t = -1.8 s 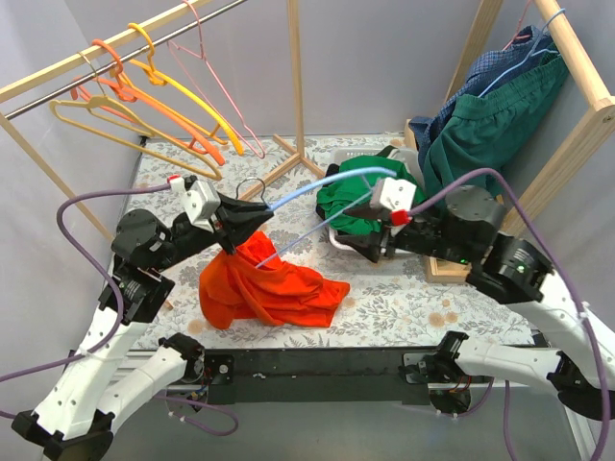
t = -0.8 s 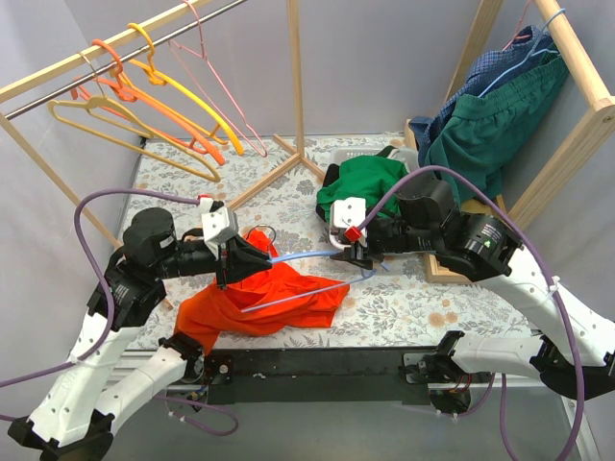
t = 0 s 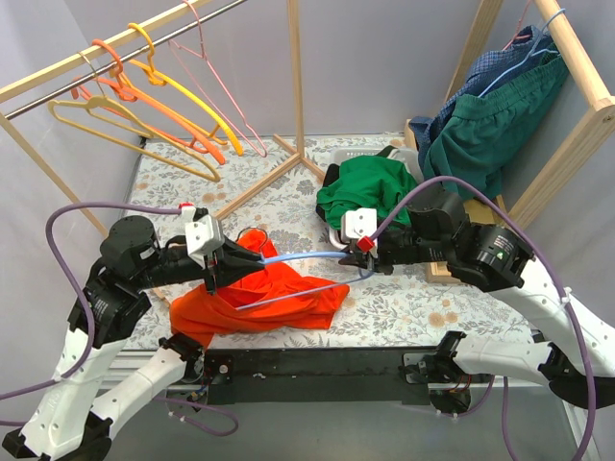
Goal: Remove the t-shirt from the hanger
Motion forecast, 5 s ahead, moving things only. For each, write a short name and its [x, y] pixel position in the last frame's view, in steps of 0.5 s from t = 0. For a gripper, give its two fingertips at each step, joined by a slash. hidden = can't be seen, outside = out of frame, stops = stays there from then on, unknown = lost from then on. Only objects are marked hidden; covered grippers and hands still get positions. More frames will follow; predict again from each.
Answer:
light blue hanger: [269, 277] [301, 260] [313, 230] [338, 206] [300, 156] [273, 73] [257, 48] [241, 42] [225, 36] [215, 38] [205, 40]
orange t-shirt: [253, 298] [268, 293] stops
robot's left gripper: [262, 257]/[263, 262] [234, 223]/[259, 249] [245, 244]/[253, 249] [231, 236]/[233, 236] [221, 229]/[248, 232] [231, 227]/[258, 233] [243, 232]/[268, 239] stops
robot's right gripper: [338, 259]/[338, 256] [367, 250]/[368, 246] [379, 227]/[380, 224] [405, 219]/[406, 216] [381, 176]/[383, 173] [335, 101]/[338, 98] [308, 62]/[311, 60] [297, 58]/[299, 56] [281, 60]/[283, 58] [270, 59]/[272, 57] [263, 66]/[265, 64]

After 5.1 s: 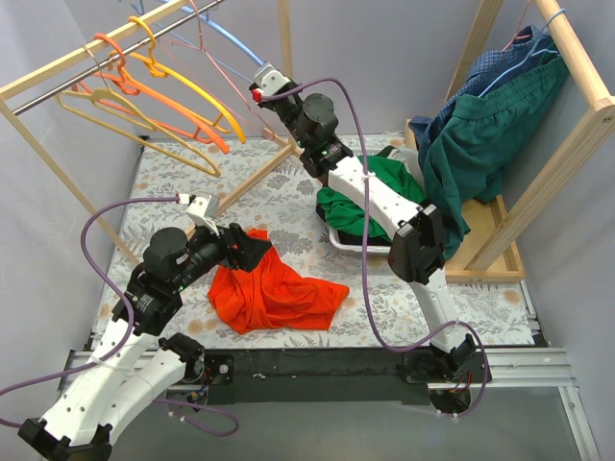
light blue hanger: [204, 40] [212, 36] [210, 36] [201, 40] [189, 43] [181, 43] [182, 50] [189, 52] [208, 58] stops
robot's right gripper: [264, 65]/[266, 63] [267, 62]/[269, 60] [277, 58]/[279, 57] [266, 60]/[268, 59] [252, 68]/[254, 66] [246, 71]/[248, 69] [243, 74]/[258, 61] [251, 81]/[267, 68] [260, 66]/[282, 52] [259, 72]/[281, 57] [289, 97]/[315, 79]

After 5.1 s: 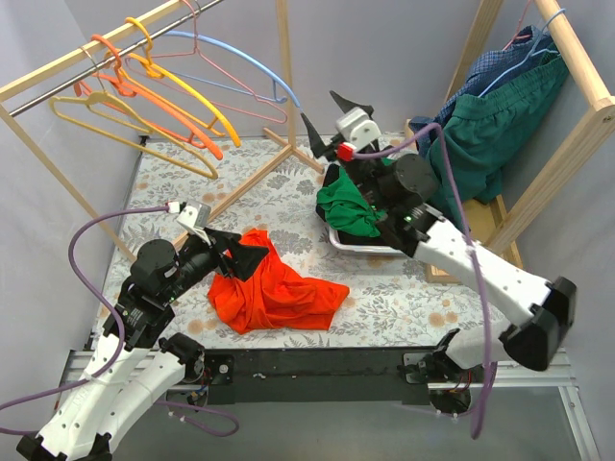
orange t-shirt: [269, 291] [269, 291] [269, 291] [269, 291] [285, 274] [322, 237] [362, 187] [377, 170] [369, 194] [366, 195] [366, 198]
robot's left gripper: [241, 235]/[267, 247] [232, 233]/[264, 236] [195, 245]/[229, 231] [191, 250]/[225, 235] [195, 248]/[229, 235] [201, 248]/[234, 237] [202, 248]/[236, 236] [204, 248]/[237, 237] [207, 249]/[240, 238] [214, 253]/[247, 244] [216, 246]/[249, 237]
robot's right gripper: [302, 112]/[329, 92] [289, 246]/[302, 227] [285, 306]/[294, 287] [266, 328]/[273, 310] [288, 306]/[288, 306] [349, 181]/[349, 181] [402, 96]/[402, 96] [399, 109]/[399, 109] [390, 183]/[390, 183] [384, 188]/[390, 187] [378, 181]/[388, 180]

